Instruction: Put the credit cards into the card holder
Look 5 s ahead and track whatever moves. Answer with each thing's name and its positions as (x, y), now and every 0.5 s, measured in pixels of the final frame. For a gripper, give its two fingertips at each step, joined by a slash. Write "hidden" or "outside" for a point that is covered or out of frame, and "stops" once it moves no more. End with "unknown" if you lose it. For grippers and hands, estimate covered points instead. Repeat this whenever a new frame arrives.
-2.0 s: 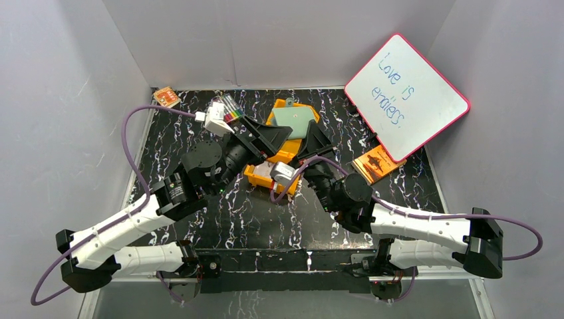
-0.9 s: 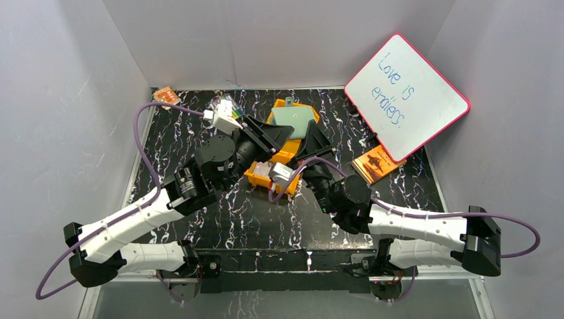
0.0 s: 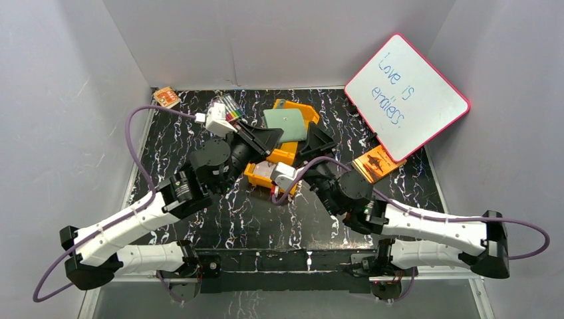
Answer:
green card holder: (285, 125) (271, 157) (275, 190) (284, 202) (286, 204) (283, 201) (283, 201) (282, 200) (281, 201) (279, 203) (274, 199)
robot's left gripper: (277, 130)/(280, 128) (239, 149)/(242, 149) (265, 194)/(267, 197) (275, 203)/(277, 206) (274, 202)/(275, 205) (271, 200)/(272, 202) (271, 200)/(272, 202) (270, 199)/(272, 201) (268, 200)/(270, 203) (270, 201)/(272, 204) (263, 197)/(265, 200)
robot's right gripper: (299, 135)/(308, 123) (288, 123)/(306, 103) (299, 160)/(304, 142) (299, 186)/(301, 175) (301, 186)/(303, 177) (301, 188)/(303, 179) (300, 186)/(302, 180) (300, 183)/(300, 183) (303, 179)/(303, 179) (301, 176)/(302, 172) (300, 185)/(303, 172)

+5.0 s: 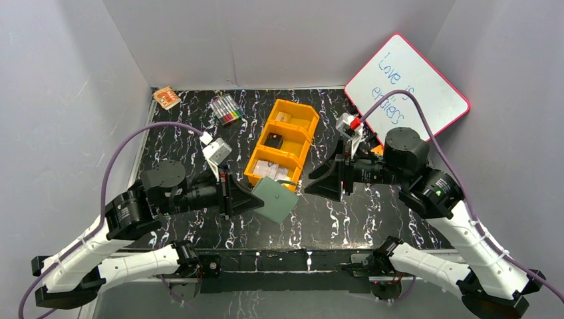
robot's right gripper: (304, 187)/(308, 175) (296, 179)/(299, 170) (295, 181)/(296, 171) (294, 180)/(295, 174) (295, 178)/(295, 177) (299, 177)/(299, 177) (306, 177)/(306, 177) (305, 181)/(307, 171) (299, 181)/(301, 171) stops

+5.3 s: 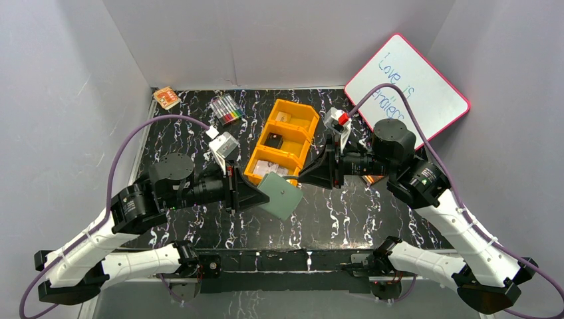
robot's left gripper: (267, 195)/(269, 197) (268, 194)/(270, 196) (274, 188)/(277, 190) stops
robot's right gripper: (297, 177)/(298, 174) (297, 175)/(297, 175) (300, 171)/(300, 171) (301, 180)/(301, 180) (298, 181)/(298, 181) (294, 183)/(294, 183) (294, 182)/(294, 182) (293, 181)/(293, 181) (292, 181)/(292, 181) (289, 182)/(289, 182) (286, 185)/(286, 185)

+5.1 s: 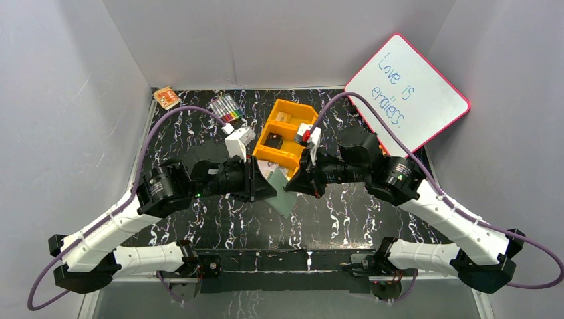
green card holder: (279, 193) (279, 195) (278, 197) (276, 200) (274, 200) (272, 198) (269, 200) (266, 202) (266, 200) (274, 190) (282, 181)
robot's left gripper: (274, 192)/(277, 192) (273, 194)/(277, 194) (273, 195)/(276, 195) (272, 197)/(275, 198) (269, 200)/(272, 201) (267, 190)/(270, 191) (252, 196)/(254, 198) (250, 202)/(250, 205) (251, 199)/(251, 202) (221, 174)/(235, 184) (207, 176)/(229, 174)
robot's right gripper: (284, 187)/(284, 187) (282, 191)/(282, 191) (281, 192)/(281, 192) (279, 195)/(279, 195) (275, 200)/(275, 200) (272, 207)/(275, 196) (303, 199)/(309, 175) (276, 209)/(278, 191) (271, 206)/(270, 203) (286, 192)/(287, 190) (310, 192)/(312, 191)

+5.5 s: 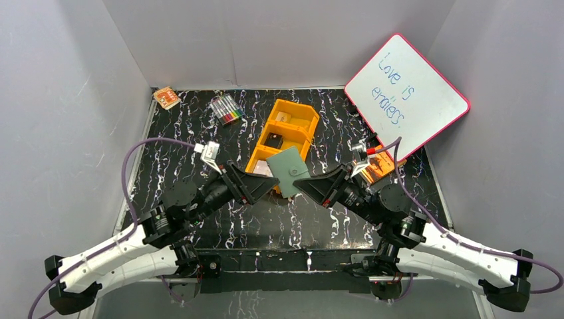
green card holder: (289, 172) (288, 168) (286, 169) (287, 169) (287, 170) (272, 171) (238, 175) (216, 180) (221, 184) (231, 192) (230, 199)
robot's left gripper: (268, 176)/(279, 178) (280, 172)/(285, 175) (284, 172)/(286, 174) (284, 171)/(286, 173) (285, 171)/(288, 173) (277, 173)/(279, 174) (218, 181)/(223, 180) (227, 180)/(232, 179) (222, 195)/(226, 192) (228, 197)/(234, 191) (211, 194)/(225, 182)
robot's right gripper: (295, 180)/(296, 179) (294, 176)/(294, 175) (292, 177)/(292, 176) (292, 177)/(292, 176) (292, 178)/(292, 177) (292, 184)/(296, 179) (320, 186)/(341, 186) (312, 197)/(337, 195) (312, 191)/(336, 188) stops

